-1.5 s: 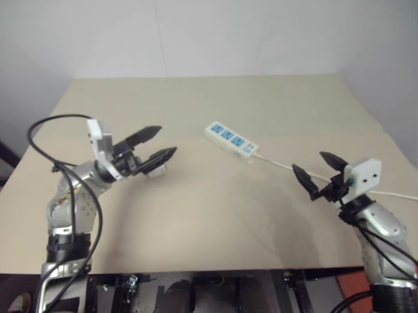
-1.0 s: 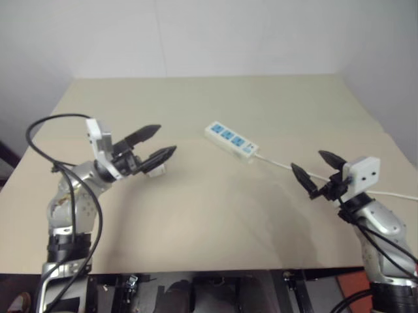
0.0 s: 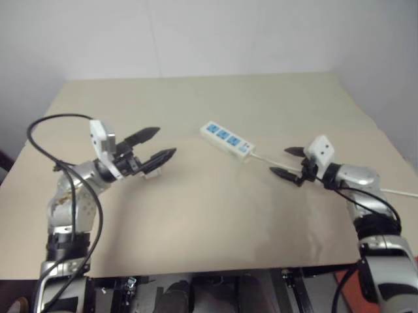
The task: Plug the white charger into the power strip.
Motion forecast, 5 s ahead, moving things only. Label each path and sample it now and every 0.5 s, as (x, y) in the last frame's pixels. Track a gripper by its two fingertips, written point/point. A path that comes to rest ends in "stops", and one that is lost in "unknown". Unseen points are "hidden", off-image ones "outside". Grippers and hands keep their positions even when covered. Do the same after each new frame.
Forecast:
white power strip with blue sockets: (227, 141) (227, 143) (226, 145) (240, 163) (245, 168) (245, 168) (242, 177) (238, 191) (212, 202) (179, 209) (171, 207)
white charger: (152, 171) (150, 171) (149, 170) (152, 170) (153, 170) (153, 170) (152, 170) (149, 171) (147, 171) (147, 171) (140, 173)
left gripper: (160, 128)/(176, 149) (160, 136)/(177, 155) (160, 144)/(178, 161) (161, 147)/(179, 163) (166, 143)/(183, 160) (165, 143)/(181, 160) (163, 141)/(179, 160) (163, 138)/(179, 156) (165, 125)/(183, 143) (161, 125)/(179, 142) (156, 146)/(165, 167)
right gripper: (269, 168)/(284, 150) (264, 169)/(275, 157) (259, 170)/(265, 165) (275, 189)/(279, 186) (278, 192)/(289, 179) (259, 190)/(276, 176) (255, 198)/(269, 180) (256, 211)/(266, 188) (238, 220)/(241, 192) (204, 220)/(205, 194) (195, 218)/(197, 192)

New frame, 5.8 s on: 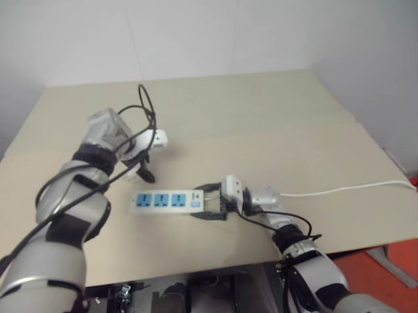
white power strip with blue sockets: (167, 202) (167, 202) (167, 203) (168, 207) (170, 208) (173, 209) stops
white charger: (135, 175) (135, 175) (150, 162) (178, 136) (181, 161) (184, 187) (185, 198) (185, 199) (186, 201) (185, 204) (184, 207)
left gripper: (129, 170)/(155, 182) (132, 172)/(151, 179) (153, 157)/(164, 163) (188, 121)/(192, 129) (190, 148)/(192, 155) (192, 174)/(193, 182) (193, 186)/(193, 195) (193, 187)/(193, 196) (194, 189)/(194, 198) (193, 192)/(193, 202) (192, 196)/(192, 206)
right gripper: (190, 215)/(193, 189) (190, 215)/(192, 189) (189, 215)/(192, 190) (192, 219)/(194, 193) (194, 220)/(196, 194) (196, 221)/(198, 195) (197, 222)/(199, 196) stops

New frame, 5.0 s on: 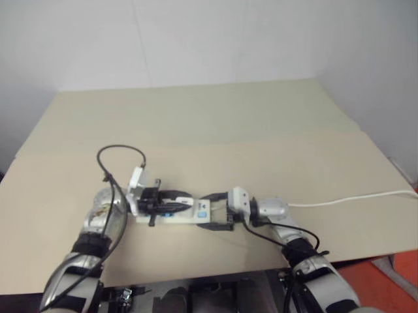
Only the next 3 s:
white power strip with blue sockets: (173, 212) (175, 212) (178, 214) (179, 215) (177, 216) (178, 218) (180, 220)
white charger: (184, 207) (185, 209) (187, 210) (189, 211) (187, 211) (189, 214) (191, 216)
left gripper: (192, 196)/(192, 206) (192, 198)/(192, 208) (195, 200)/(195, 211) (188, 194)/(187, 218) (167, 181)/(167, 209) (143, 175)/(146, 201) (133, 182)/(136, 209)
right gripper: (196, 225)/(199, 198) (198, 225)/(201, 200) (201, 227)/(203, 201) (201, 228)/(204, 203) (199, 231)/(202, 203) (202, 235)/(204, 206) (242, 234)/(243, 202)

